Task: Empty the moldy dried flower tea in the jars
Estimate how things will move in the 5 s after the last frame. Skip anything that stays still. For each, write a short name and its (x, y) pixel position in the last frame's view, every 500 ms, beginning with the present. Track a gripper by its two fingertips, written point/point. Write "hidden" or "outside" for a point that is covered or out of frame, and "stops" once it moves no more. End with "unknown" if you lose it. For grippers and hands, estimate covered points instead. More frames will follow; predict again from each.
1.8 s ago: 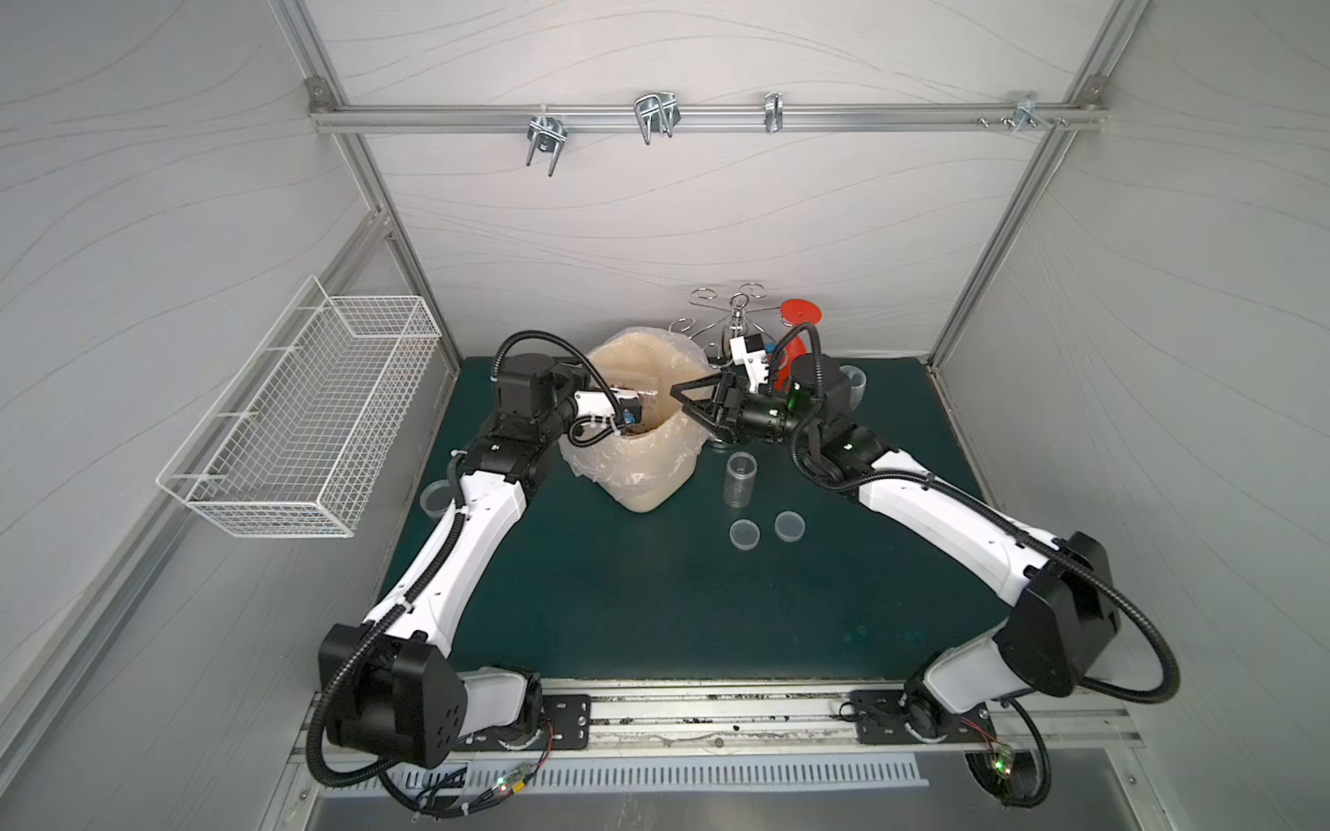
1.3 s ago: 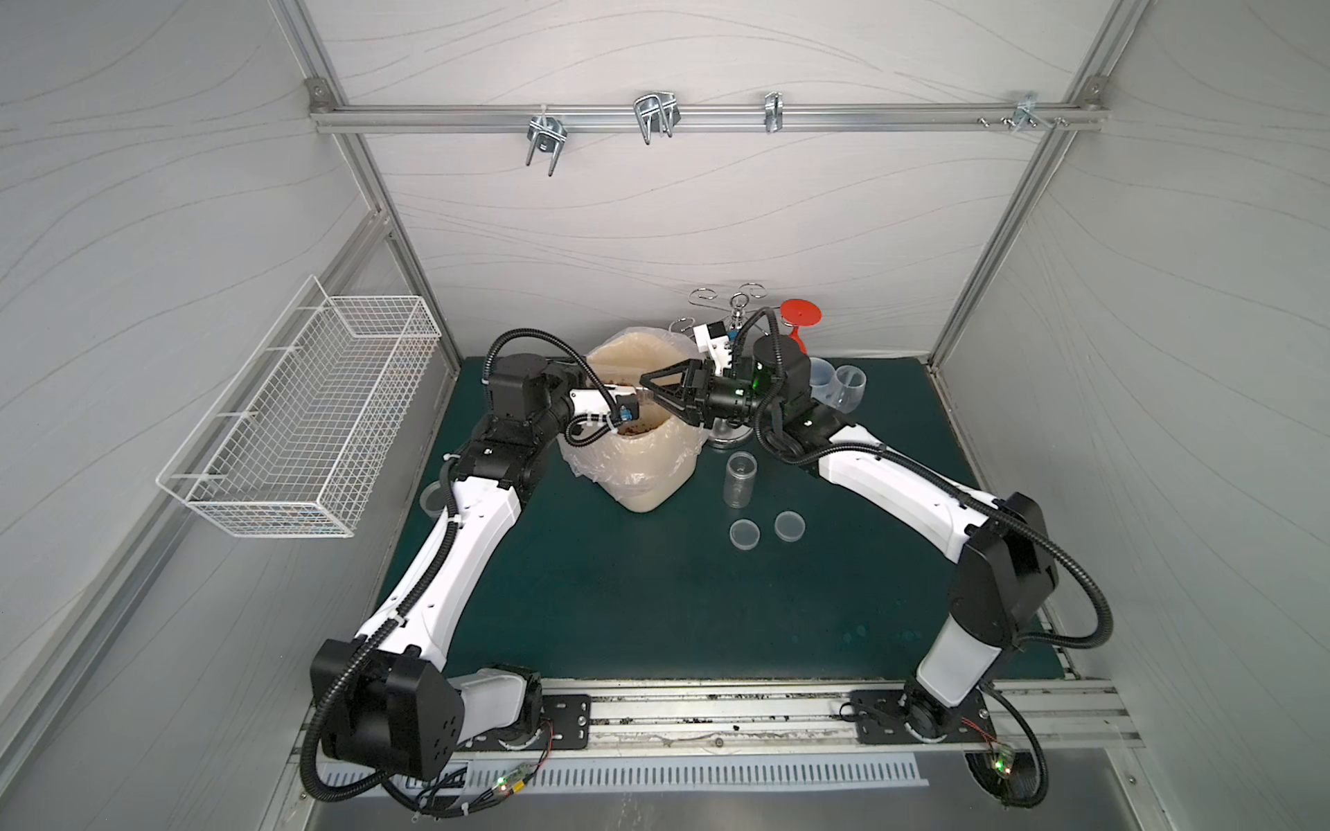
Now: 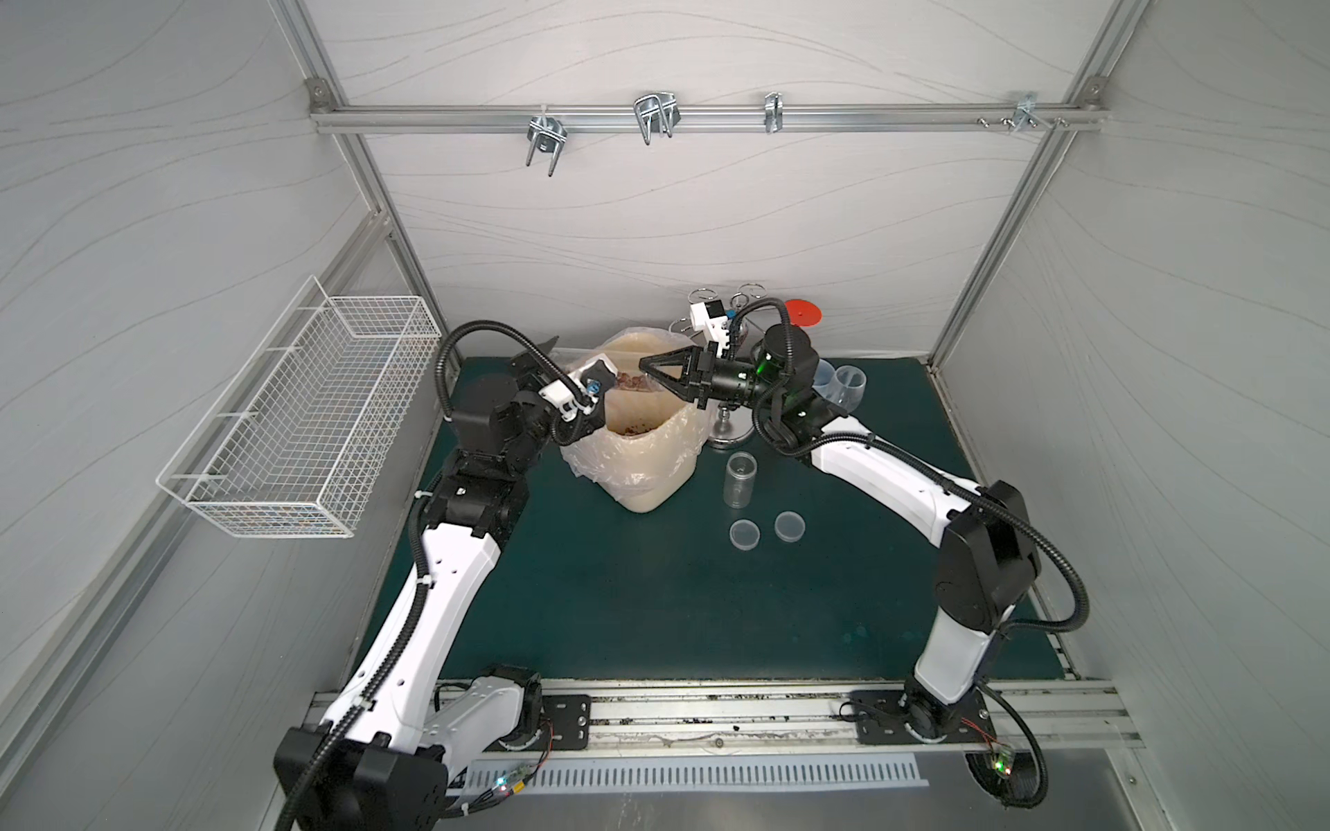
left gripper: (601, 395)/(590, 357) (584, 391)/(574, 346) (572, 391)/(567, 341) (566, 397)/(570, 343) (574, 393)/(576, 339) (572, 393)/(576, 341) (553, 382)/(559, 326) (580, 385)/(582, 332) (608, 387)/(604, 338) stops
right gripper: (638, 361)/(651, 380) (645, 364)/(656, 382) (646, 364)/(657, 382) (641, 362)/(652, 381) (632, 368)/(644, 386) (644, 368)/(652, 384) (679, 378)/(690, 393) (706, 421)/(726, 445) (733, 465)/(763, 498) (755, 488)/(788, 529) (765, 497)/(797, 540)

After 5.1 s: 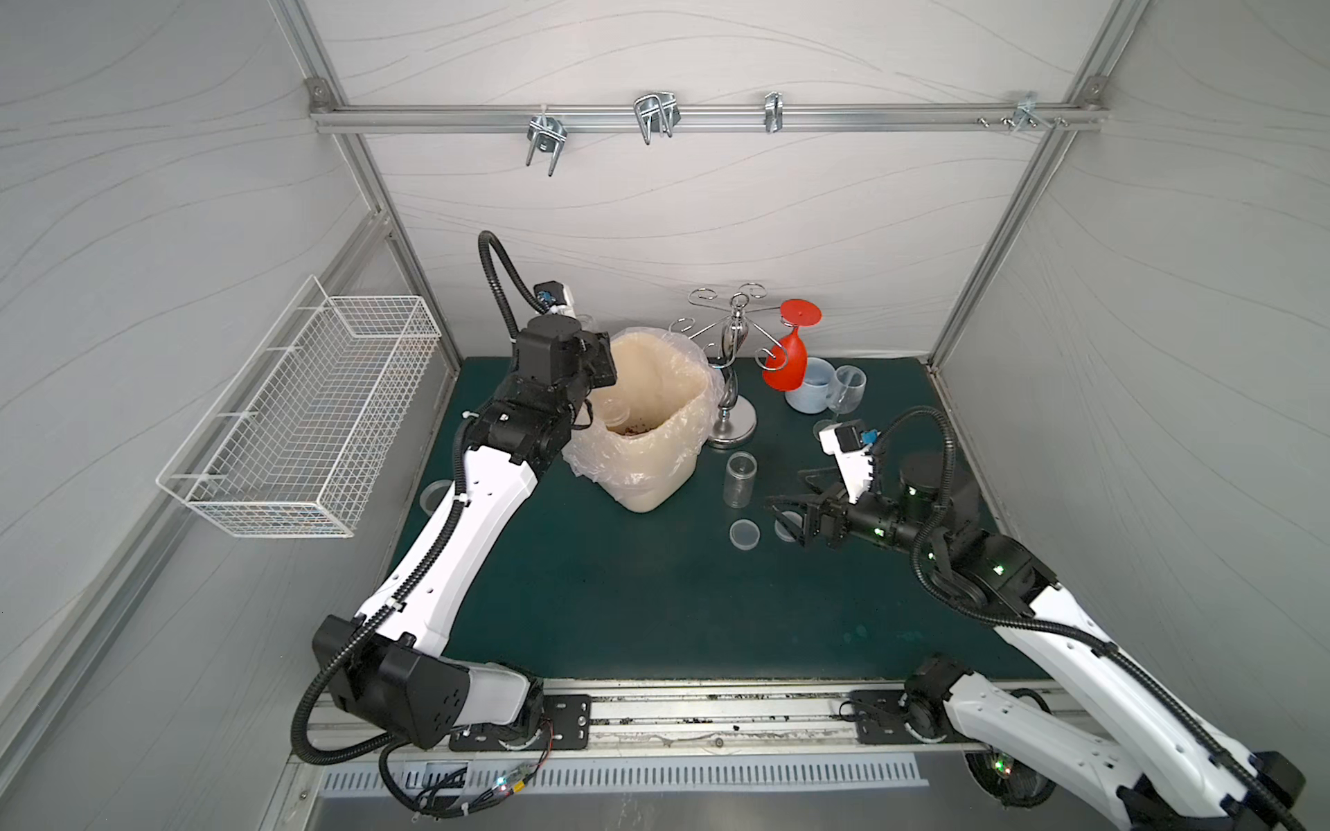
tall clear jar: hidden hidden hidden hidden hidden hidden (595, 379) (617, 381) (626, 376) stops
left gripper: (613, 382)/(607, 334) (606, 381)/(599, 333) (601, 381)/(595, 334) (601, 382)/(594, 334) (598, 380)/(593, 332) (594, 378)/(591, 328) (588, 375)/(590, 325) (578, 377)/(588, 324) (580, 384)/(594, 328) (584, 387)/(598, 332) (588, 391)/(603, 337)
right gripper: (767, 499)/(798, 542) (767, 499)/(801, 544) (767, 499)/(802, 544) (767, 500)/(802, 546) (766, 502)/(801, 546) (763, 502)/(799, 545) (749, 475)/(783, 516) (723, 416)/(751, 452) (696, 380)/(721, 415) (673, 379)/(696, 409) (651, 378)/(671, 403)

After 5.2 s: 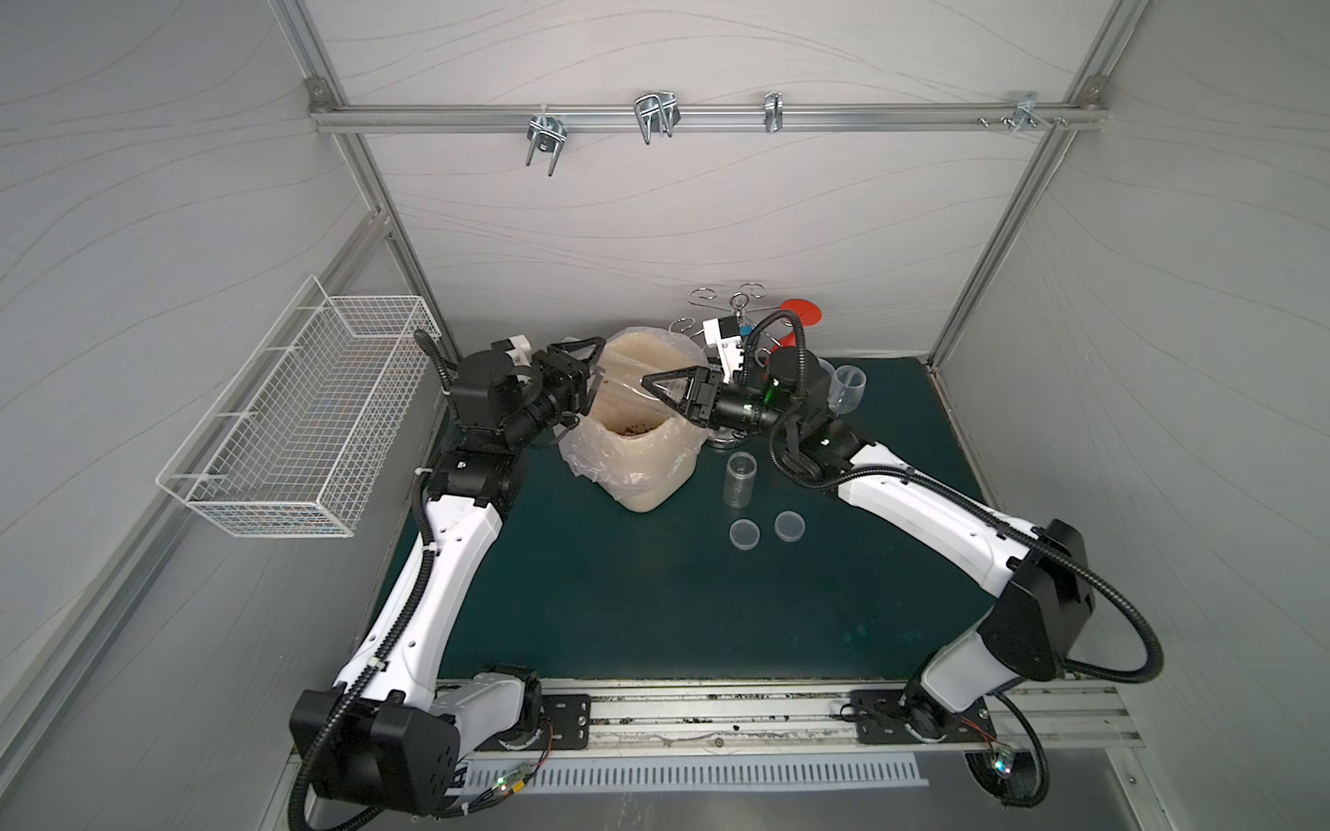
tall clear jar: (632, 378) (644, 382) (741, 422) (799, 459) (805, 467) (802, 467) (797, 466) stops
left gripper: (590, 393)/(605, 339) (585, 382)/(598, 333) (602, 456)/(619, 406) (613, 511)/(633, 460) (615, 521)/(636, 470) (616, 520)/(637, 470) (617, 519)/(638, 470) (617, 519)/(638, 470) (612, 518)/(633, 468) (593, 517)/(601, 470) (563, 518)/(547, 480)
right gripper: (642, 378)/(661, 401) (680, 388)/(689, 403) (767, 418)/(769, 439) (803, 441)/(820, 463) (795, 445)/(827, 464) (788, 445)/(823, 461) (781, 445)/(818, 460) (773, 441)/(810, 454) (771, 437)/(810, 448) (790, 440)/(822, 461) (801, 473)/(829, 509)

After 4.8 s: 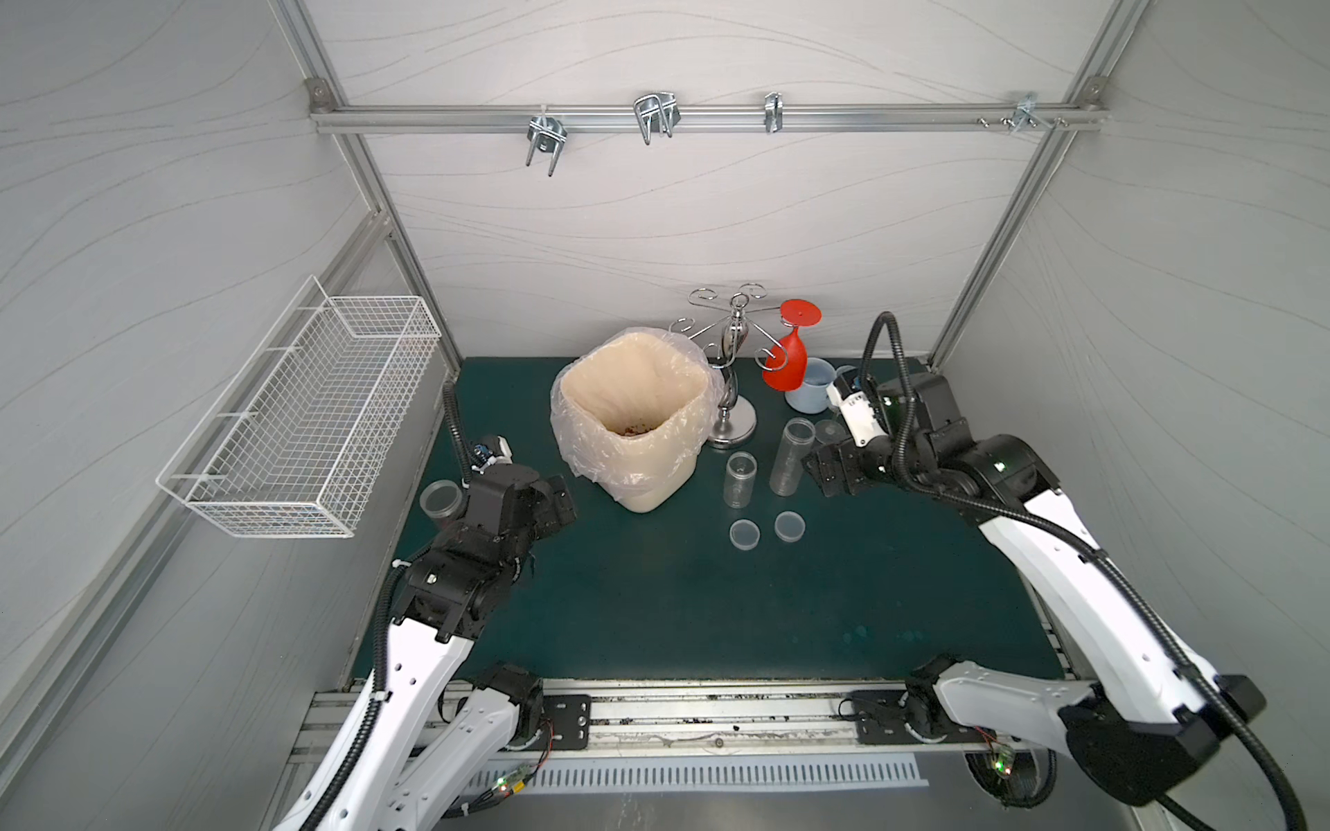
left gripper: (569, 521)/(561, 480) (551, 511)/(519, 480) (527, 494)/(480, 478) (510, 491)/(457, 482) (493, 504)/(459, 479) (476, 517)/(461, 476) (467, 517)/(456, 476) (461, 516)/(454, 478) (462, 514)/(456, 476) (533, 489)/(504, 467) (591, 500)/(555, 482)
right gripper: (804, 461)/(829, 494) (796, 497)/(829, 538) (799, 501)/(833, 548) (785, 501)/(820, 548) (775, 501)/(811, 546) (765, 501)/(802, 544) (762, 504)/(800, 547) (761, 506)/(800, 548) (764, 510)/(805, 553) (771, 516)/(812, 559) (777, 520)/(817, 563)

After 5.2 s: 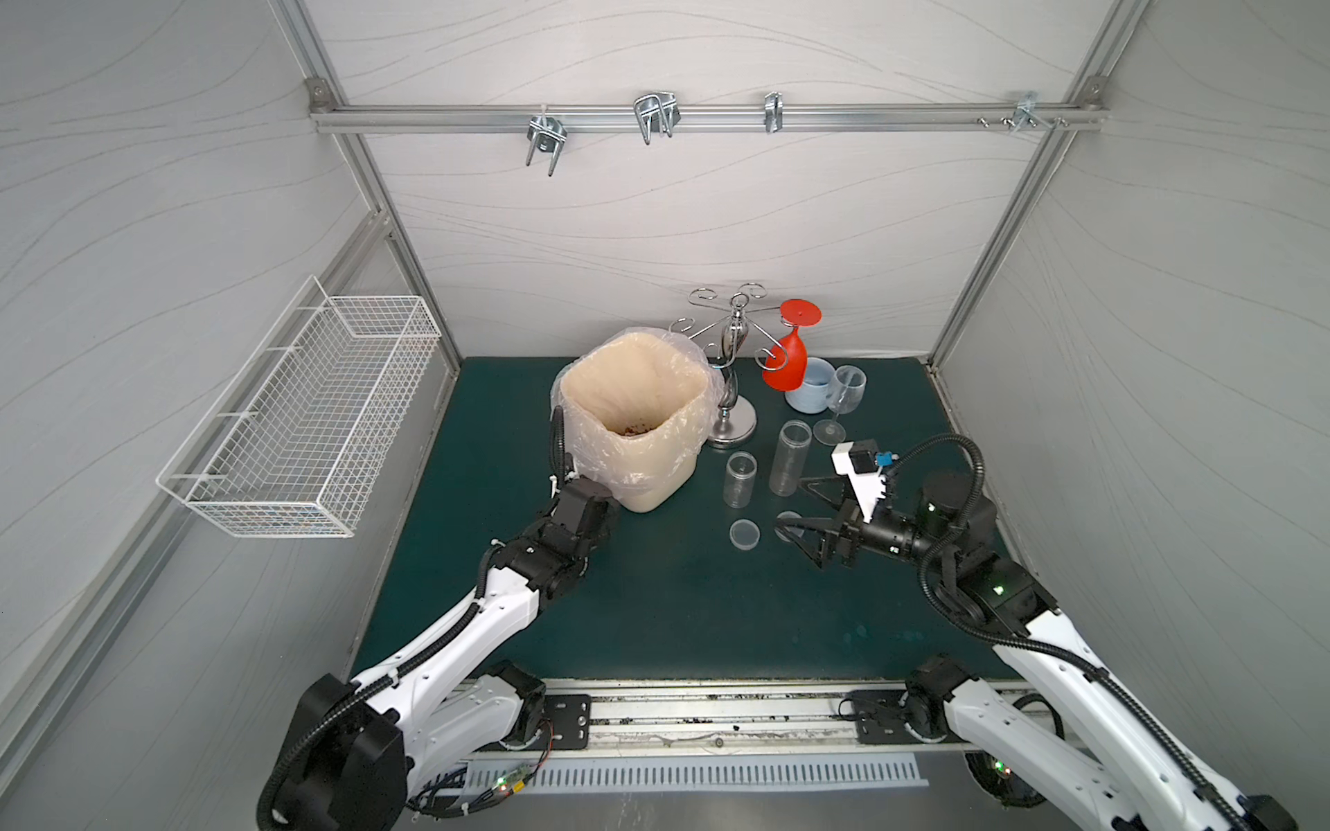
clear lidded jar of flower tea: hidden hidden (669, 578) (672, 582) (673, 582) (673, 582) (673, 582) (673, 582) (678, 574) (717, 539) (741, 519)
left gripper: (611, 513)/(576, 494) (647, 559)/(617, 533) (681, 590)/(652, 560) (688, 599)/(660, 565) (684, 600)/(669, 557) (649, 583)/(670, 526) (620, 549)/(635, 502) (615, 543)/(629, 501) (618, 543)/(634, 499) (649, 563)/(678, 520) (691, 582)/(717, 530)
right gripper: (779, 521)/(819, 565) (781, 524)/(822, 569) (781, 525)/(826, 569) (772, 534)/(817, 577) (756, 542)/(804, 580) (727, 558)/(771, 590) (685, 584)/(723, 611) (660, 584)/(700, 607) (665, 568)/(706, 594) (712, 527)/(751, 557) (743, 501)/(781, 532)

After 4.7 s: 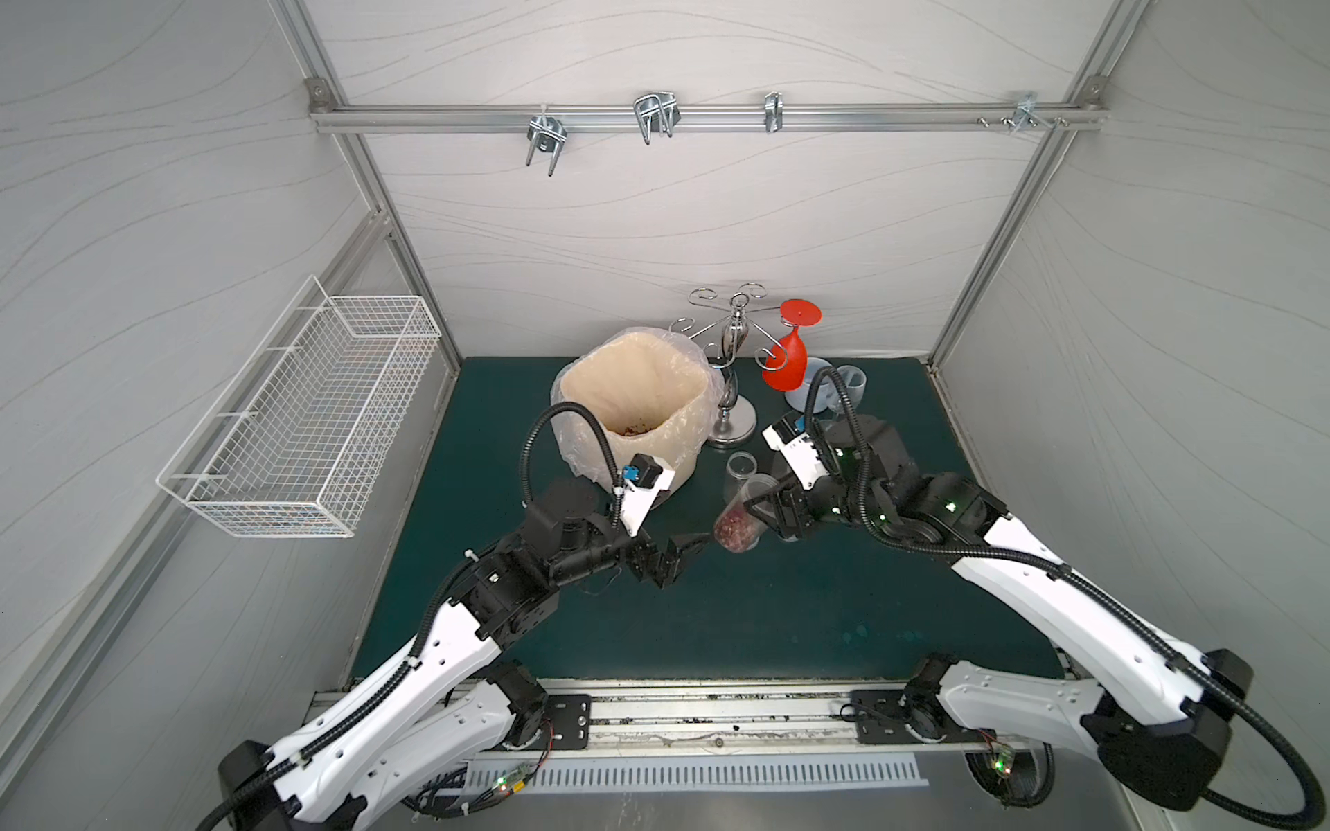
clear lidded jar of flower tea: (744, 515) (738, 523) (733, 522) (730, 523) (731, 524) (727, 512) stops
left gripper: (671, 580)/(709, 536) (708, 584)/(724, 524) (718, 570)/(715, 522) (723, 566)/(710, 521) (728, 565)/(710, 521) (728, 544)/(708, 503) (723, 522)/(701, 483) stops
right gripper: (744, 501)/(781, 532) (742, 501)/(781, 532) (737, 499)/(780, 528) (734, 497)/(766, 526) (734, 493)/(754, 527) (754, 478)/(775, 514) (749, 477)/(776, 499) (730, 485)/(759, 500) stops

